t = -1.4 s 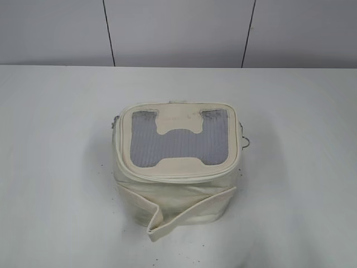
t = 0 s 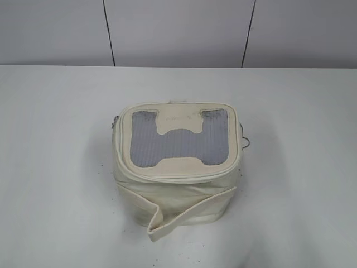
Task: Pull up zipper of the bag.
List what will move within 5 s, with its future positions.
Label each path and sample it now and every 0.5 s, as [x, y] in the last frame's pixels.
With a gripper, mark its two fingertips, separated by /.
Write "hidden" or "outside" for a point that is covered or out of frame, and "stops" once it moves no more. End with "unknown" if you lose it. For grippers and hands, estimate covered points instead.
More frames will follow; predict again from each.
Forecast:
robot's left gripper: outside outside outside [24, 110]/[36, 109] [66, 93]/[77, 92] [87, 122]/[95, 122] [91, 118]/[97, 120] [100, 120]/[107, 126] [89, 108]/[98, 122] [107, 111]/[108, 137] [114, 109]/[115, 134]
robot's right gripper: outside outside outside [272, 79]/[294, 57] [193, 62]/[206, 53] [142, 92]/[153, 82] [136, 119]/[146, 108] [145, 118]/[146, 117] stops

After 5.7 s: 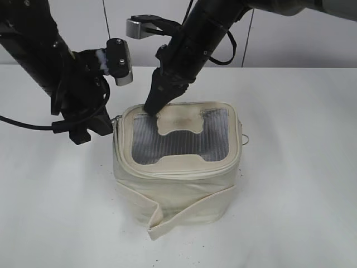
cream bag with mesh lid: [177, 162] [176, 160] [180, 156] [177, 152] [177, 138] [182, 137] [188, 136] [193, 134] [197, 134] [199, 133] [201, 133]
metal ring zipper pull: [111, 123] [108, 126] [115, 126] [110, 132] [111, 151] [132, 153] [153, 154] [178, 155] [212, 157] [224, 156] [231, 156]
metal ring zipper pull: [244, 137] [241, 130] hidden hidden [239, 124] hidden hidden hidden hidden hidden hidden
robot's left gripper: [113, 134]/[113, 134] [104, 141]/[104, 141] [121, 148]/[121, 148] [106, 152]/[106, 152] [104, 171]/[104, 171] [187, 184]/[187, 184] [172, 186]/[172, 186] [199, 169]/[199, 169] [231, 171]/[231, 171] [244, 169]/[244, 169] [254, 168]/[254, 168]
robot's right gripper: [145, 118]/[146, 118] [142, 115]/[143, 114] [140, 109]/[141, 108] [141, 104]/[142, 103] [149, 91]/[150, 91] [153, 92]/[154, 91] [157, 91]/[158, 91] [159, 91]/[160, 90] [159, 91]/[160, 90] stops

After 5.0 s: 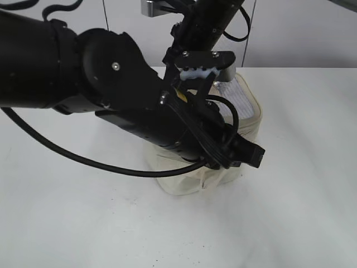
cream bag with mesh lid: [201, 133] [199, 132] [199, 132] [199, 132] [199, 132] [199, 133] [199, 135] [200, 136] [202, 138] [203, 139] [205, 139]
metal ring zipper pull: [231, 156] [214, 155] [208, 159] [207, 160] [206, 161] [205, 162] [206, 165] [206, 167] [204, 169] [203, 170] [201, 172]
robot's left gripper: [254, 168]/[254, 168] [222, 151]/[235, 158] [159, 90]/[182, 94] [143, 43]/[163, 47] [189, 49]/[206, 53] [211, 72]/[225, 75] [223, 86]/[232, 88] [229, 96]/[230, 96] [232, 97]/[234, 97] [240, 101]/[241, 102] [242, 102]/[243, 103]
robot's right gripper: [162, 91]/[163, 90] [155, 87]/[163, 84] [168, 74]/[186, 67] [227, 50]/[244, 47] [257, 72]/[271, 69] [272, 92]/[286, 89] [272, 116]/[286, 112] [281, 128]/[290, 126] [284, 137]/[294, 135] [276, 134]/[288, 130] [256, 141]/[271, 133]

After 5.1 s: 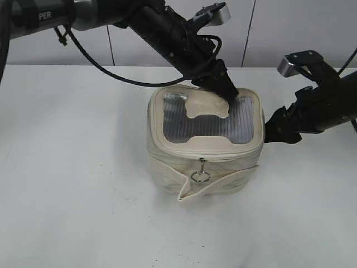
cream bag with mesh lid: [205, 140] [204, 140] [204, 140] [203, 140] [200, 143] [194, 146] [196, 146] stops
metal ring zipper pull: [201, 173] [201, 173] [200, 174] [199, 174] [189, 174] [171, 175] [173, 175] [175, 175] stops
metal ring zipper pull: hidden [264, 117] [266, 129] [265, 150] [224, 172] [172, 178] [178, 178] [185, 178] stops
robot's left gripper: [242, 102]/[243, 103] [241, 103]/[242, 103] [238, 101]/[239, 102] [238, 102]/[239, 102] [237, 104]/[238, 105] [235, 111]/[236, 111] [219, 99]/[228, 103] [140, 48]/[154, 54] outside outside outside
robot's right gripper: [252, 140]/[267, 132] [247, 122]/[247, 122] [263, 140]/[264, 140] [271, 169]/[271, 169] [207, 195]/[208, 195] [153, 194]/[154, 192] [202, 158]/[230, 148] [294, 139]/[325, 135] outside outside outside

